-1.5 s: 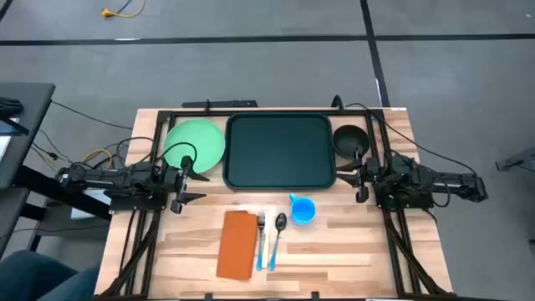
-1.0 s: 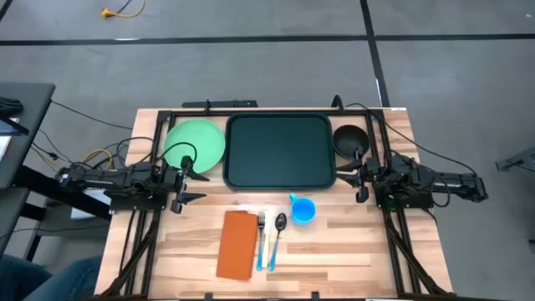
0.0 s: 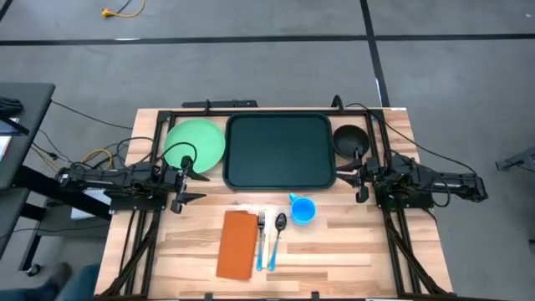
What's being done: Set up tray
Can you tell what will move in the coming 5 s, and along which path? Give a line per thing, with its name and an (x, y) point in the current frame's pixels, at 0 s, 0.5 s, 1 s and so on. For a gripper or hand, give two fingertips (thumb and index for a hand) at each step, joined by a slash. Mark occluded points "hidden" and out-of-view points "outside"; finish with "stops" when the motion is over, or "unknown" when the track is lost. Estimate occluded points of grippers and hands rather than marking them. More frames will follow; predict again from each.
robot's left gripper: (210, 181)/(207, 195) (210, 181)/(207, 195) (210, 181)/(207, 195) (210, 181)/(207, 195) (210, 181)/(207, 195) (209, 177)/(206, 190) (207, 164)/(206, 178) (243, 173)/(243, 187) (285, 176)/(285, 190) (286, 179)/(283, 192) (287, 181)/(283, 194)
robot's right gripper: (334, 175)/(334, 170) (334, 175)/(334, 170) (334, 175)/(334, 170) (334, 175)/(334, 170) (334, 175)/(334, 170) (334, 174)/(334, 170) (334, 174)/(334, 170) (336, 176)/(335, 171) (337, 183)/(336, 178) (338, 188)/(337, 183) (339, 189)/(337, 185)

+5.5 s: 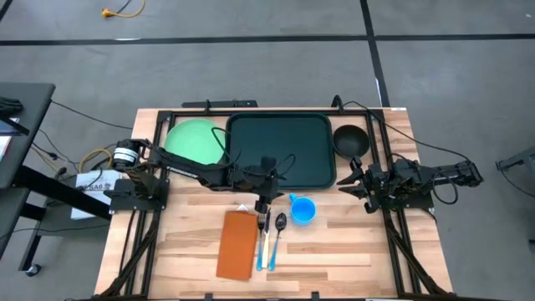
robot's left gripper: (287, 179)/(285, 193) (290, 182)/(288, 195) (291, 186)/(288, 199) (291, 187)/(288, 200) (291, 187)/(288, 200) (292, 187)/(290, 200) (293, 189)/(291, 202) stops

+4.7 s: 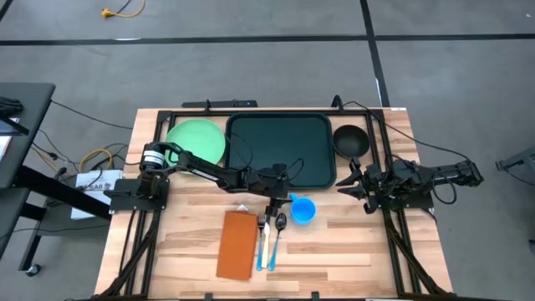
blue plastic cup: (303, 210) (303, 210) (303, 210) (303, 209) (302, 207) (303, 204) (306, 194) (292, 172) (265, 142) (250, 123) (250, 120)
robot's left gripper: (296, 188)/(294, 201) (296, 193)/(295, 198) (297, 194)/(296, 196) (300, 192)/(300, 195) (302, 190)/(302, 193) (304, 189)/(304, 191) (306, 178)/(306, 180) (284, 159)/(285, 161) (248, 123)/(249, 124) (237, 108)/(238, 109) (239, 105)/(240, 106)

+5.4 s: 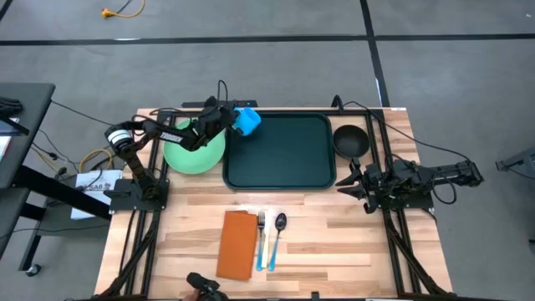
human hand: (203, 297)/(198, 289) (206, 293)/(204, 283) (209, 288)/(207, 278) (206, 288)/(202, 277) (202, 288)/(198, 277) (202, 290)/(198, 279) (202, 291)/(198, 282) (203, 290)/(201, 281) (205, 290)/(203, 281) (206, 291)/(205, 283) (205, 294)/(203, 285)
robot's left gripper: (236, 106)/(237, 107) (241, 108)/(242, 109) (243, 105)/(244, 106) (237, 106)/(238, 107) (233, 108)/(236, 113) (230, 108)/(233, 114) (230, 109)/(232, 114) (230, 108)/(233, 114) (233, 110)/(235, 115) (234, 112)/(236, 118) (232, 116)/(234, 122)

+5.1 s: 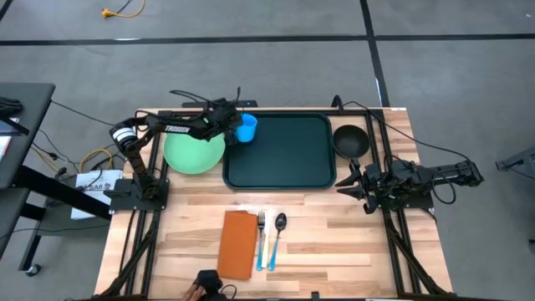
robot's left gripper: (232, 117)/(234, 123) (233, 117)/(234, 123) (234, 116)/(236, 121) (235, 117)/(237, 123) (234, 120)/(236, 131) (235, 120)/(236, 130) (237, 122)/(237, 131) (232, 117)/(233, 127) (243, 118)/(248, 129) (264, 158)/(266, 168) (260, 156)/(261, 157)

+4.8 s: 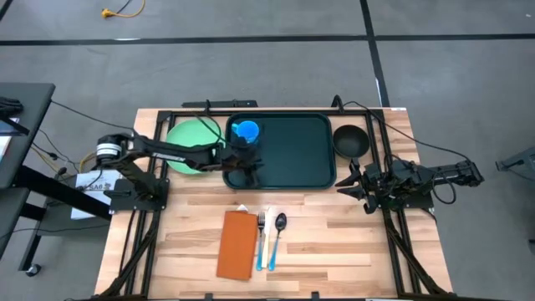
blue plastic cup: (247, 135) (247, 135) (247, 135) (247, 134) (247, 134) (247, 131) (245, 126) stops
robot's left gripper: (263, 160)/(264, 164) (258, 149)/(259, 149) (258, 150)/(258, 150) (261, 155)/(262, 156) (257, 148)/(257, 150) (250, 141)/(250, 142) (241, 136)/(242, 137) (236, 129)/(236, 130) (231, 123)/(232, 124) (275, 148)/(275, 150) (261, 138)/(261, 139)

